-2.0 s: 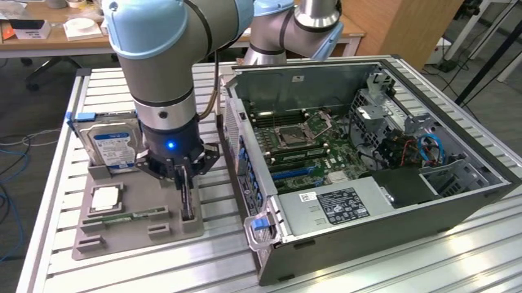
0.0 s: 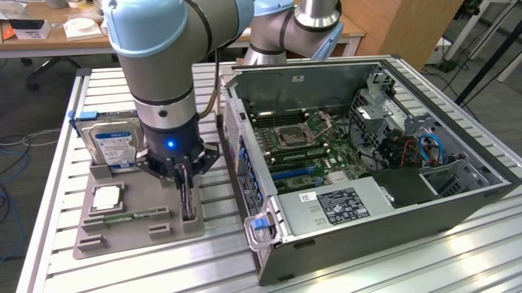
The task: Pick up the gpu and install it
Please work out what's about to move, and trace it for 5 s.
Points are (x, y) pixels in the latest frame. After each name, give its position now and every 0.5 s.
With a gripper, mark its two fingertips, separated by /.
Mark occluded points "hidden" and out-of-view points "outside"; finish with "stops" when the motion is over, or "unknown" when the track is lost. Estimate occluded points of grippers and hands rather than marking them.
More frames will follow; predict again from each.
graphics card: (184, 186) (183, 183) (182, 179) (181, 175) (180, 171) (178, 166) (177, 160) (175, 152) (174, 145) (172, 138) (171, 130)
gripper: (190, 186)/(181, 187) (189, 182)/(180, 183) (188, 178)/(179, 179) (187, 174)/(177, 175) (186, 170)/(176, 171) (185, 165)/(175, 166) (184, 157)/(173, 158) (182, 148)/(171, 149) (181, 142)/(169, 143) (179, 132)/(168, 133) (177, 121)/(165, 122)

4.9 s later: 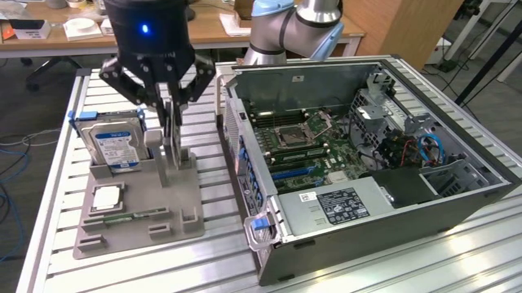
graphics card: (171, 132) (169, 123) (170, 116) (180, 115) (193, 113) (205, 111) (213, 110) (219, 110) (231, 108) (244, 107) (256, 106)
gripper: (178, 123)/(166, 124) (176, 112)/(164, 112) (176, 109)/(163, 109) (185, 107)/(172, 108) (197, 106)/(185, 106) (210, 104)/(198, 104) (218, 103)/(207, 104) (223, 102)/(211, 103) (232, 101)/(221, 102) (244, 100)/(233, 101) (258, 99)/(247, 99)

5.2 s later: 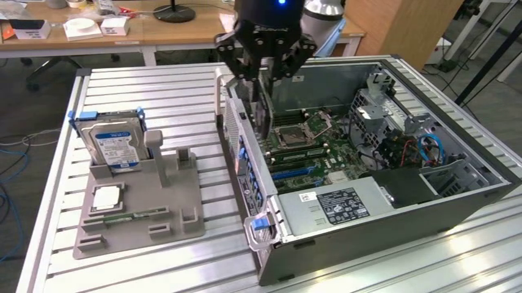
graphics card: (261, 105) (276, 103) (290, 102) (303, 100) (315, 99) (326, 97) (337, 96) (345, 95) stops
gripper: (264, 98)/(253, 99) (278, 97)/(267, 97) (291, 95)/(281, 96) (304, 94)/(294, 94) (317, 93)/(307, 93) (329, 91)/(319, 92) (341, 90)/(332, 91) (352, 89)/(343, 90) stops

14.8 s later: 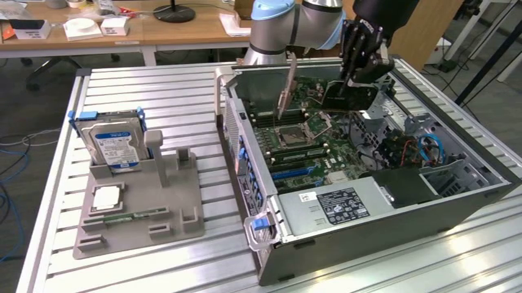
graphics card: (329, 94) (329, 94) (329, 96) (329, 98) (328, 99) (328, 100) (327, 102) (325, 104) (322, 106) (320, 108) (317, 108)
gripper: (341, 88)/(344, 94) (340, 89)/(344, 95) (340, 89)/(344, 95) (340, 91)/(344, 97) (340, 92)/(345, 98) (340, 93)/(344, 99) (339, 95)/(343, 101) (337, 100)/(341, 106) (336, 103)/(340, 109) (330, 102)/(334, 108) (326, 102)/(330, 108)

